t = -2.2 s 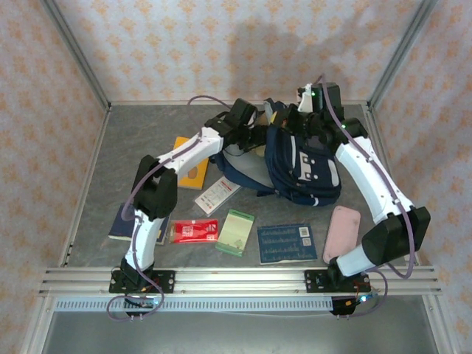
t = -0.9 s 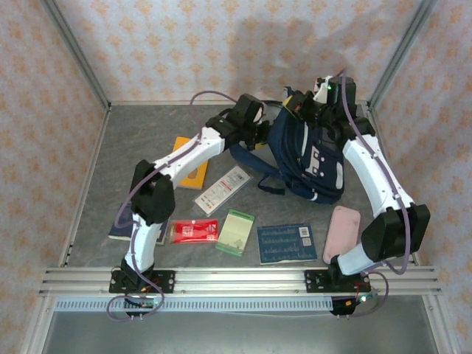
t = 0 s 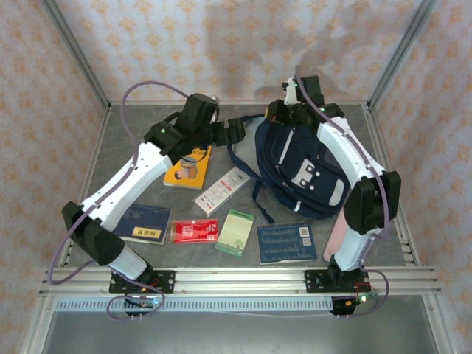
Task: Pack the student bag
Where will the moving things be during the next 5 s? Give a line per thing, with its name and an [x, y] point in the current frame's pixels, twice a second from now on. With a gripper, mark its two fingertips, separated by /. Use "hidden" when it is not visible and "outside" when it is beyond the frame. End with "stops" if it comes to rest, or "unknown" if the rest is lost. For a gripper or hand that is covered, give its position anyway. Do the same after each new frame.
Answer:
navy backpack: [294, 164] [276, 159] [272, 160] stops
pink pencil case: [341, 235] [344, 235] [344, 235] [344, 235] [344, 235] [344, 234] [342, 226] [340, 212] stops
robot's left gripper: [212, 134]/[240, 129] [196, 158]/[222, 154] [192, 163]/[219, 161] [193, 177]/[220, 177] [200, 182]/[226, 184] [200, 186]/[226, 187] [199, 188]/[225, 189] [209, 186]/[234, 187] [215, 184]/[239, 187] stops
robot's right gripper: [268, 114]/[268, 114] [228, 131]/[231, 130] [258, 118]/[284, 116] [331, 192]/[356, 210] [340, 214]/[361, 234] [335, 214]/[351, 233] [337, 201]/[348, 219] [337, 189]/[357, 209] [333, 203]/[356, 218] [329, 205]/[352, 220] [331, 204]/[349, 219]

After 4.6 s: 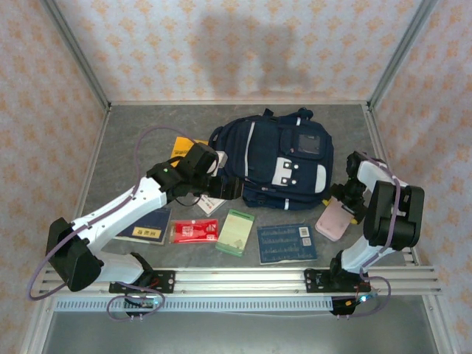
pink pencil case: [339, 213] [337, 211] [319, 186] [293, 162] [268, 146] [260, 143] [259, 143] [257, 145] [246, 147] [201, 147] [156, 147]
robot's left gripper: [215, 187]/[239, 190] [214, 186]/[238, 188] [218, 187]/[243, 188] [230, 171]/[251, 177] [237, 162]/[256, 168] [237, 156]/[250, 159] [243, 155]/[251, 157] [244, 155]/[250, 157] [236, 160]/[241, 162] [176, 162]/[184, 161] [151, 168]/[159, 166]
robot's right gripper: [329, 206]/[351, 220] [332, 200]/[350, 216] [325, 183]/[337, 203] [291, 145]/[298, 169] [266, 133]/[271, 157] [259, 132]/[264, 157] [258, 131]/[263, 156] [256, 133]/[261, 158] [261, 133]/[272, 160] [263, 131]/[285, 147] [238, 136]/[255, 142]

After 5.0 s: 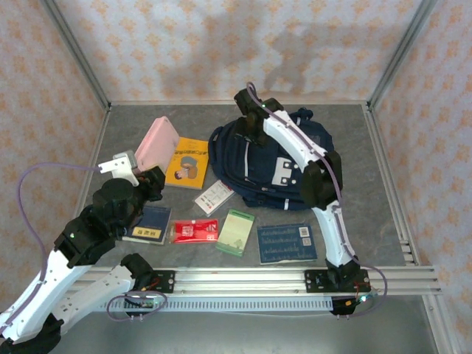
navy backpack: [272, 160] [271, 161] [271, 161] [273, 162] [277, 170] [280, 174] [282, 174] [282, 174] stops
pink pencil case: [156, 147] [156, 147] [156, 148] [160, 149] [188, 157] [218, 162] [234, 162] [237, 161] [237, 161] [237, 160] hidden
robot's left gripper: [151, 168]/[159, 166] [150, 169]/[159, 167] [150, 169]/[159, 167] [154, 169]/[162, 167] [172, 170]/[181, 168] [213, 172]/[219, 171] [231, 168]/[236, 166] [233, 168]/[238, 166] [233, 170]/[238, 168] [230, 169]/[235, 168] [246, 164]/[251, 162]
robot's right gripper: [238, 136]/[255, 143] [234, 145]/[249, 149] [231, 152]/[248, 153] [240, 158]/[241, 158] [257, 151]/[257, 151] [267, 156]/[267, 156] [263, 153]/[273, 151] [241, 141]/[255, 140] [241, 148]/[243, 149] [251, 144]/[251, 144] [264, 142]/[264, 142]

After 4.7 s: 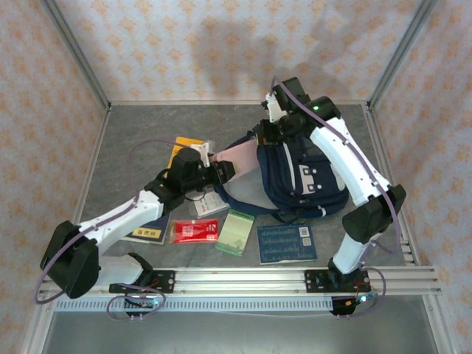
navy backpack: [285, 174] [286, 173] [286, 172] [288, 171] [299, 170] [303, 168] stops
robot's left gripper: [231, 169]/[236, 168] [258, 160]/[263, 157] [284, 161]/[293, 156] [262, 152]/[279, 144] [237, 160]/[256, 153] [200, 182]/[221, 176] [184, 210]/[205, 206] [199, 238]/[215, 238] [217, 247]/[231, 248] [218, 247]/[233, 248] [208, 230]/[224, 230]
robot's right gripper: [260, 141]/[260, 141] [266, 140]/[266, 140] [261, 136]/[262, 136] [279, 130]/[279, 130] [287, 125]/[287, 125] [271, 138]/[279, 137] [248, 159]/[259, 155] [238, 201]/[247, 198] [238, 210]/[248, 208] [239, 211]/[249, 209] [245, 218]/[256, 217]

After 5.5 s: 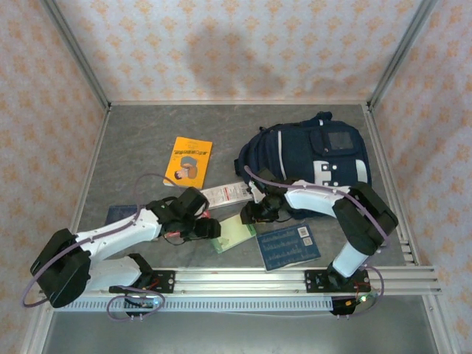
light green notepad: [232, 232] [232, 232] [230, 234] [229, 235] [229, 232] [229, 218] [229, 193] [231, 185] [234, 183] [237, 189] [241, 191]
robot's left gripper: [203, 235]/[218, 233] [207, 238]/[221, 235] [208, 238]/[221, 236] [208, 238]/[220, 236] [208, 237]/[220, 234] [193, 227]/[210, 221] [205, 209]/[216, 201] [208, 203]/[218, 195] [217, 191]/[224, 181] [222, 185]/[225, 180] [224, 187]/[225, 184]
robot's right gripper: [244, 222]/[254, 221] [242, 224]/[252, 223] [239, 228]/[247, 229] [237, 226]/[245, 228] [233, 226]/[237, 228] [235, 206]/[237, 207] [235, 183]/[236, 184] [246, 178]/[248, 179] [246, 176]/[247, 178] [247, 184]/[248, 186] [252, 186]/[253, 187]

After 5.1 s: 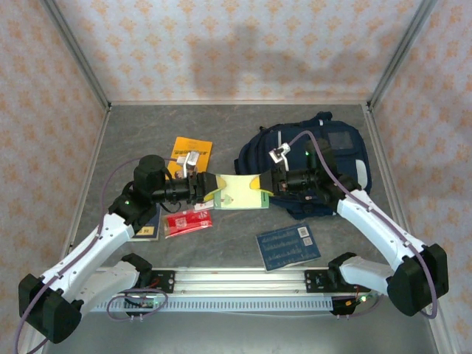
navy backpack: [305, 167] [305, 167] [305, 167] [305, 167] [306, 167] [306, 167] [303, 170] stops
light green notepad: [241, 192] [242, 192] [225, 191] [209, 190] [210, 191] [211, 190] [225, 174] [256, 159] [269, 153] stops
robot's left gripper: [223, 188]/[225, 184] [223, 188]/[225, 186] [217, 191]/[217, 191] [196, 186]/[196, 186] [196, 187]/[197, 186] [197, 188]/[198, 187] [207, 169]/[207, 168] [252, 156]/[252, 156] [261, 149]/[261, 148] stops
robot's right gripper: [252, 186]/[253, 187] [252, 186]/[254, 187] [267, 168]/[279, 172] [272, 161]/[290, 161] [265, 159]/[284, 157] [274, 161]/[274, 161] [285, 153]/[285, 153] [285, 158]/[286, 158] [273, 143]/[285, 144] [270, 150]/[277, 151] [281, 146]/[281, 146]

